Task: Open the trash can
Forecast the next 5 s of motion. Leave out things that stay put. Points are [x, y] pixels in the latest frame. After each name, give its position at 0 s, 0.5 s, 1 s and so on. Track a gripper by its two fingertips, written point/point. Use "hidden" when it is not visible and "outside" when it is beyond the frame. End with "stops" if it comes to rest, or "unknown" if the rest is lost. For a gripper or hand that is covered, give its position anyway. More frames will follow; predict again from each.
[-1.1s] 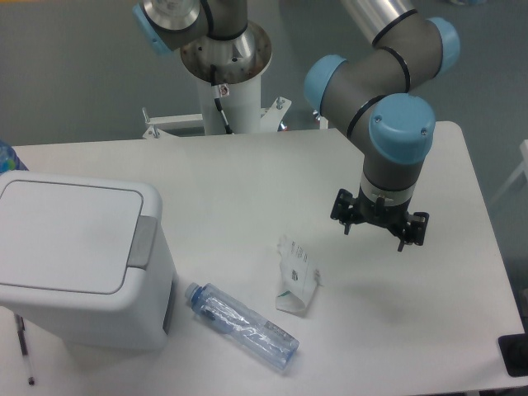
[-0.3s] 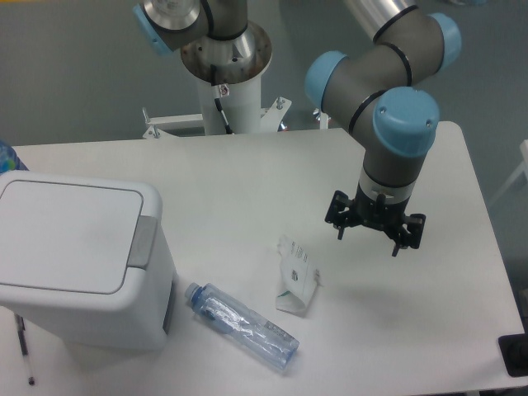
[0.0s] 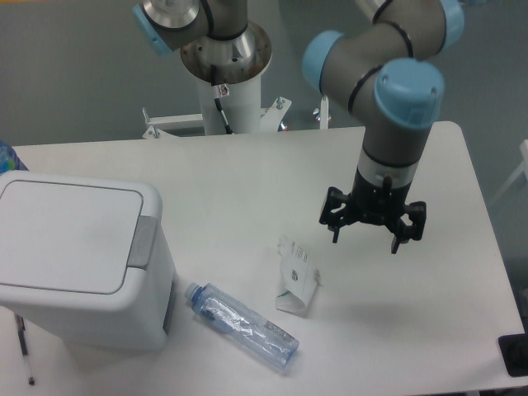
white trash can lid: [68, 237] [68, 237] [68, 237] [68, 237] [68, 237] [68, 237] [68, 237] [68, 237] [57, 231] [37, 221] [17, 211]
gripper: [394, 247]/[340, 237] [356, 258]/[298, 250] [290, 274]/[227, 261] [226, 277]/[165, 263] [218, 268]/[155, 255] [208, 264]/[146, 251] [209, 264]/[148, 251] stops

